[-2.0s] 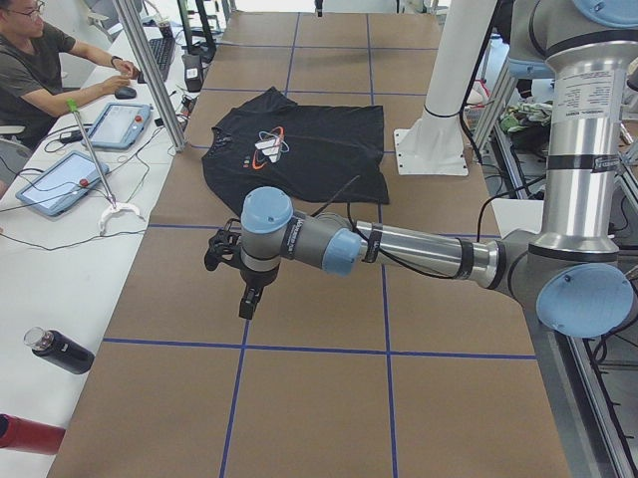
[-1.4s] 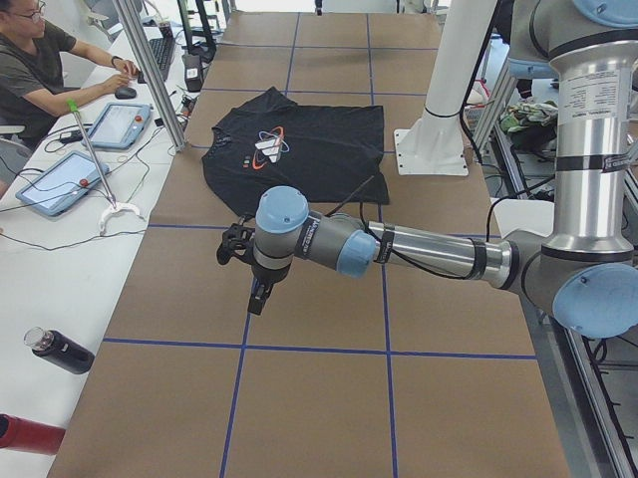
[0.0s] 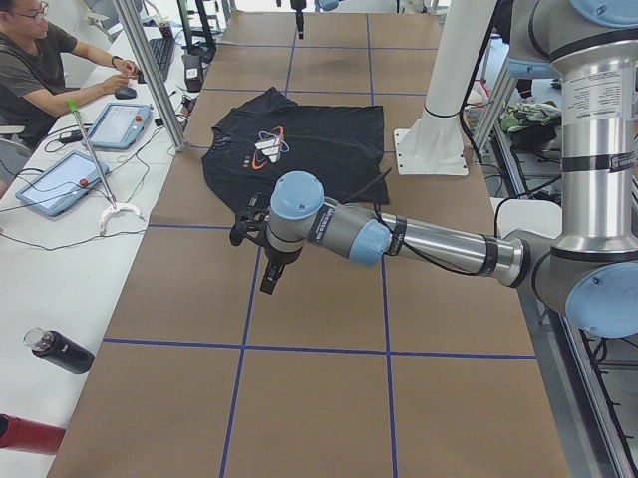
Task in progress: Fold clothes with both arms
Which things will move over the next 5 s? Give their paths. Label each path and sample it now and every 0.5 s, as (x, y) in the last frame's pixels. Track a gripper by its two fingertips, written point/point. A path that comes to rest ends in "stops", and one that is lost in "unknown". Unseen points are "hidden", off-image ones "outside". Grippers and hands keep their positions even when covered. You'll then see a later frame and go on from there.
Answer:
robot's left gripper: (269, 286)/(283, 254) (268, 284)/(283, 252) (268, 282)/(282, 251) (268, 281)/(282, 249) (268, 281)/(282, 249) (268, 281)/(282, 249) (268, 281)/(282, 250) (268, 281)/(282, 249) (268, 280)/(282, 248) (264, 275)/(278, 244) (245, 247)/(255, 218)
robot's right gripper: (303, 39)/(303, 32) (277, 57)/(278, 50) (266, 73)/(269, 67) (270, 83)/(273, 76) (273, 88)/(275, 82) (274, 88)/(275, 86) (273, 86)/(273, 86) (269, 94)/(269, 94) (260, 106)/(260, 106) (261, 115)/(261, 115) (265, 118)/(269, 114)

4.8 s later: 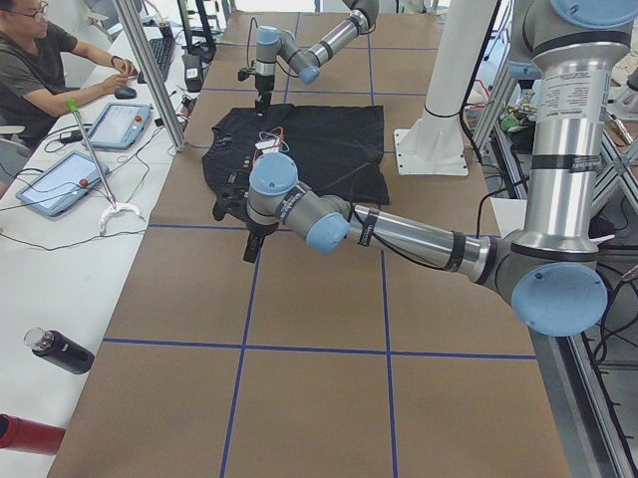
robot's left gripper: (252, 256)/(263, 226) (239, 233)/(248, 206) (239, 228)/(244, 204) (243, 224)/(245, 205) (245, 220)/(245, 206) (245, 223)/(245, 211) (245, 218)/(245, 218) (246, 200)/(246, 200) (251, 165)/(251, 165) (252, 154)/(252, 154) (253, 155)/(253, 154)
robot's right gripper: (263, 120)/(266, 117) (278, 107)/(283, 103) (292, 100)/(295, 96) stops

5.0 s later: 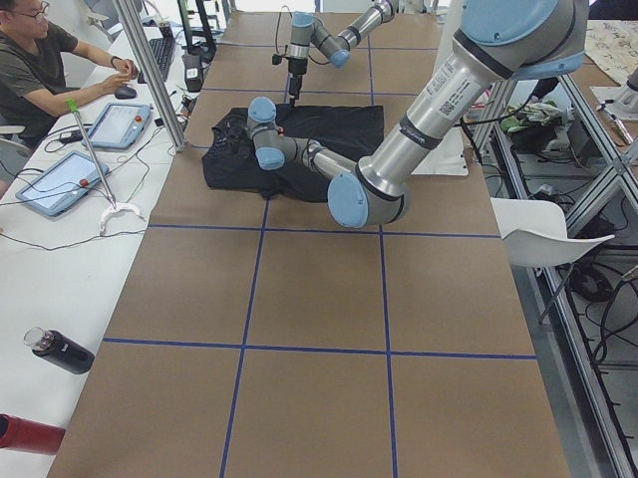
robot's left gripper: (253, 155)/(253, 154) (258, 155)/(254, 140) (266, 153)/(261, 132) (268, 157)/(263, 136) (268, 159)/(263, 137) (268, 159)/(263, 138) (268, 160)/(263, 138) (268, 160)/(263, 138) (268, 160)/(263, 138) (268, 159)/(263, 137) (279, 164)/(274, 141)
robot's right gripper: (294, 104)/(298, 99) (293, 101)/(299, 97) (319, 97)/(326, 94) (352, 100)/(360, 95) (369, 105)/(376, 99) (374, 108)/(380, 103) (377, 108)/(382, 104) (378, 109)/(383, 104) (381, 108)/(384, 105) (383, 106)/(383, 106) (384, 97)/(384, 97)

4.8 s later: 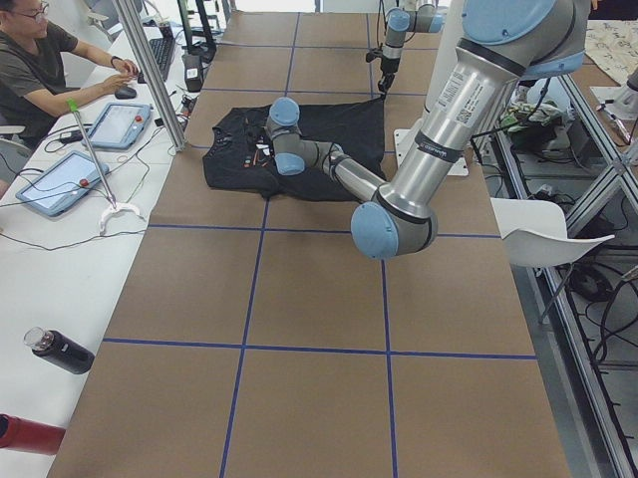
robot's left gripper: (273, 160)/(268, 137) (299, 174)/(291, 153) (350, 188)/(339, 168) (381, 196)/(370, 180) (387, 202)/(377, 189) (390, 202)/(382, 192) (391, 200)/(387, 194) (390, 192)/(390, 192) (396, 184)/(396, 183) (407, 173)/(407, 173) (389, 150)/(389, 150)
robot's right gripper: (384, 99)/(384, 99) (385, 96)/(385, 96) (386, 96)/(386, 96) (386, 96)/(386, 96) (386, 97)/(386, 97) (386, 97)/(386, 97) (386, 97)/(386, 97) (386, 97)/(386, 97) (390, 95)/(390, 95) (399, 87)/(399, 87) (383, 77)/(383, 77)

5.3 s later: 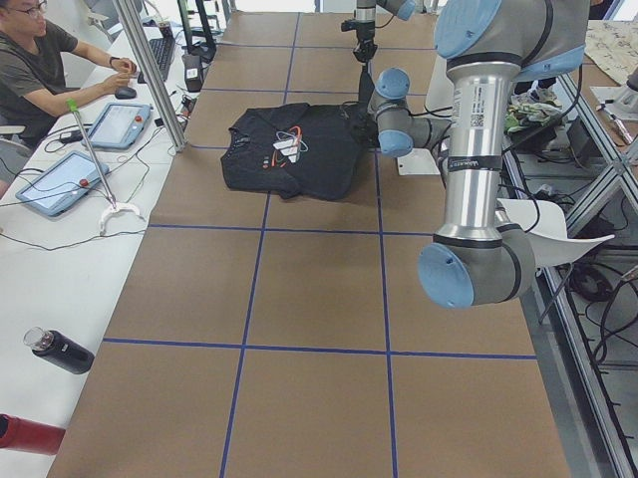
black printed T-shirt: (297, 147) (288, 147) (282, 147) (279, 147) (275, 147) (273, 148) stops
robot's left gripper: (366, 139)/(366, 139) (320, 145)/(320, 145) (288, 157)/(288, 157) (250, 166)/(250, 166) (235, 175)/(235, 175) (231, 185)/(231, 185) (230, 185)/(229, 185) stops
robot's right gripper: (366, 72)/(366, 72) (333, 66)/(333, 66) (305, 63)/(305, 63) (282, 71)/(282, 71) (270, 83)/(270, 83) (264, 88)/(264, 88) (261, 91)/(261, 91) (258, 94)/(258, 94) (256, 96)/(257, 95) (258, 99)/(268, 95) (294, 95)/(304, 91)

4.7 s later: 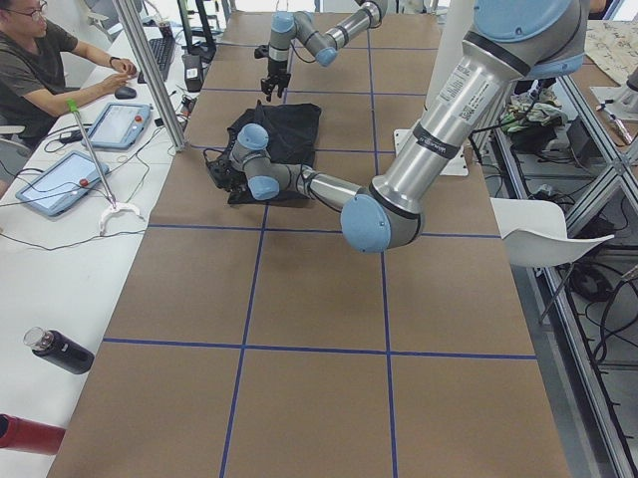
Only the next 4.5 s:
robot's right gripper: (272, 100)/(282, 96) (304, 95)/(314, 91) (316, 106)/(327, 102) (320, 110)/(330, 106) (321, 111)/(330, 107) (322, 110)/(328, 108) (325, 108)/(325, 108) (328, 104)/(328, 104) (338, 92)/(338, 92) (336, 99)/(336, 99)

